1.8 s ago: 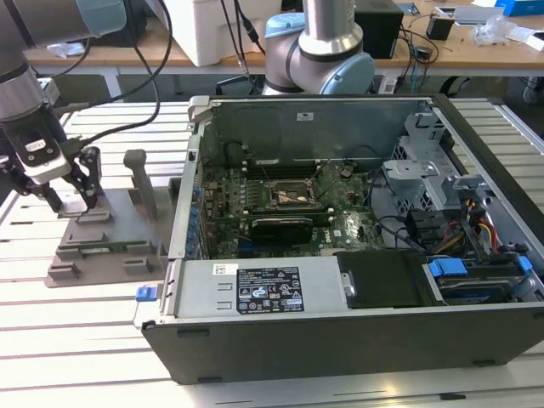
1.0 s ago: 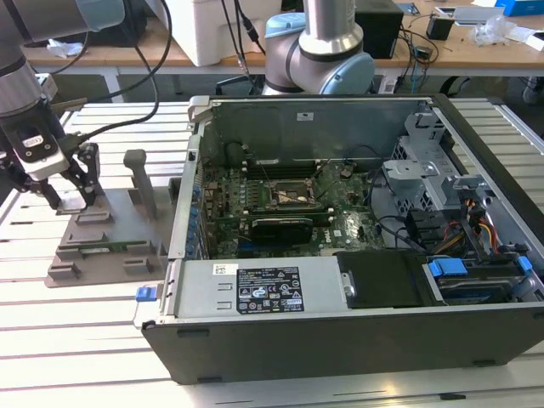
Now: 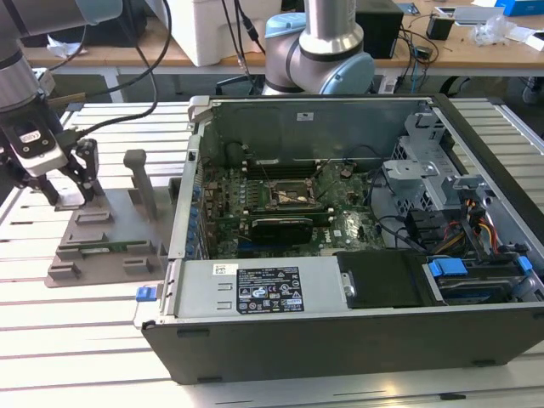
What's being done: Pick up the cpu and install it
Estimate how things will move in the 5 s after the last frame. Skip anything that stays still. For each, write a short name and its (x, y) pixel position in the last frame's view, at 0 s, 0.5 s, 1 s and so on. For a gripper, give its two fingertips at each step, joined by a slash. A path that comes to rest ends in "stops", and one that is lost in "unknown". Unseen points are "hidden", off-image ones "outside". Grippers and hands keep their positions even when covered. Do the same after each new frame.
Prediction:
silver square CPU: (69, 200) (68, 198) (66, 196) (65, 194) (64, 191) (58, 182) (51, 168) (47, 162) (45, 157) (42, 154) (37, 146)
gripper: (88, 199)/(58, 202) (86, 195)/(56, 199) (85, 193)/(55, 197) (84, 192)/(54, 195) (83, 189)/(52, 192) (81, 185)/(50, 189) (71, 166)/(38, 169) (68, 159)/(34, 162) (66, 156)/(32, 159) (64, 152)/(30, 156) (60, 145)/(25, 148)

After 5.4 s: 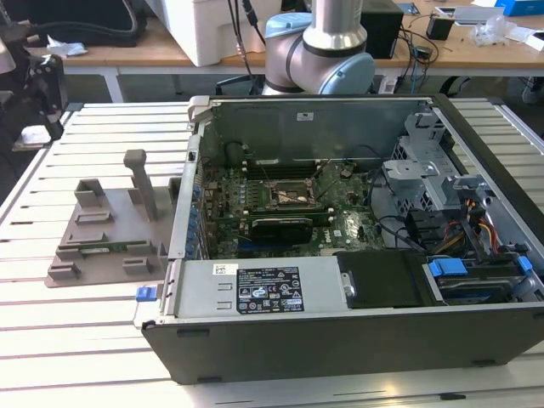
silver square CPU: (33, 139) (26, 124) (16, 106) (22, 106) (31, 105) (55, 105) (84, 104) (112, 104) (133, 103) (163, 102) (186, 101)
gripper: (57, 138)/(21, 141) (51, 126)/(14, 129) (41, 108)/(3, 111) (41, 106)/(2, 109) (55, 106)/(16, 109) (79, 105)/(41, 109) (104, 105)/(66, 108) (134, 105)/(97, 108) (159, 104)/(122, 107) (183, 103)/(147, 106) (210, 103)/(175, 105)

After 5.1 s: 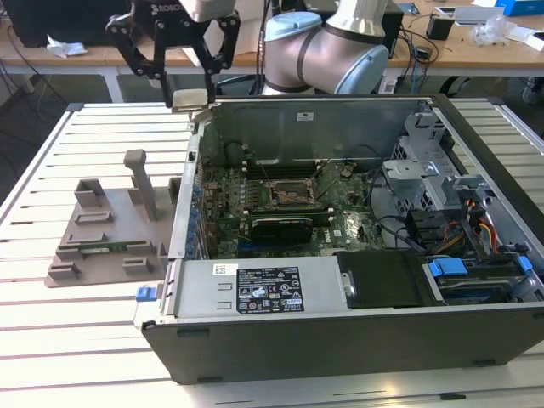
silver square CPU: (190, 100) (217, 99) (241, 99) (261, 100) (274, 108) (283, 114) (289, 119) (295, 123) (299, 127) (299, 132) (299, 136)
gripper: (213, 102)/(178, 105) (236, 101)/(202, 104) (258, 101)/(224, 103) (280, 102)/(248, 105) (290, 110)/(260, 113) (297, 115)/(267, 117) (302, 118)/(273, 120) (308, 122)/(279, 124) (312, 130)/(284, 132) (312, 134)/(284, 136) (312, 138)/(284, 140)

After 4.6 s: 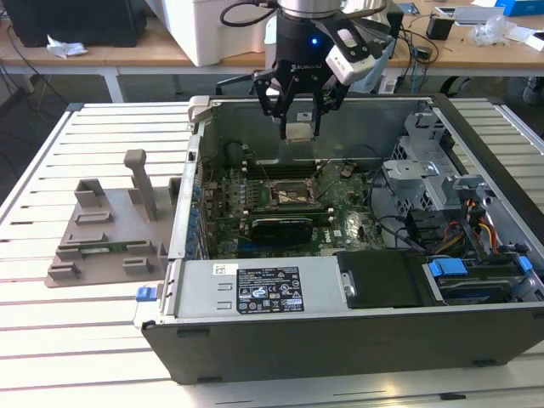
silver square CPU: (299, 133) (299, 136) (299, 140) (299, 143) (299, 147) (299, 151) (298, 155) stops
gripper: (312, 135)/(284, 137) (312, 138)/(284, 140) (312, 141)/(284, 143) (312, 144)/(285, 146) (312, 148)/(285, 150) (311, 153)/(284, 156) (310, 157)/(284, 159) stops

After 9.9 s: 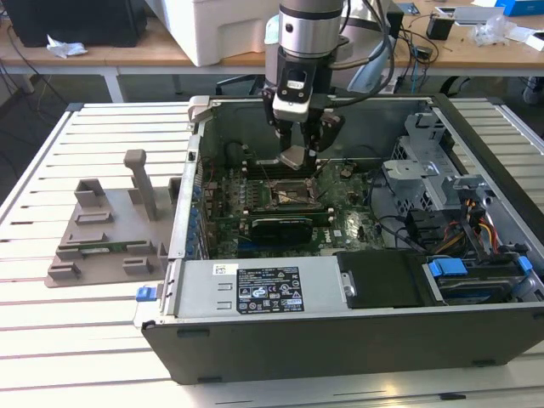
gripper: (306, 165)/(286, 153) (305, 166)/(287, 152) (304, 166)/(288, 152) (303, 166)/(288, 151) (302, 167)/(289, 151) (301, 167)/(290, 151) (299, 167)/(291, 151) (299, 167)/(292, 151) (298, 168)/(293, 151) (297, 170)/(293, 153) (297, 175)/(293, 158)

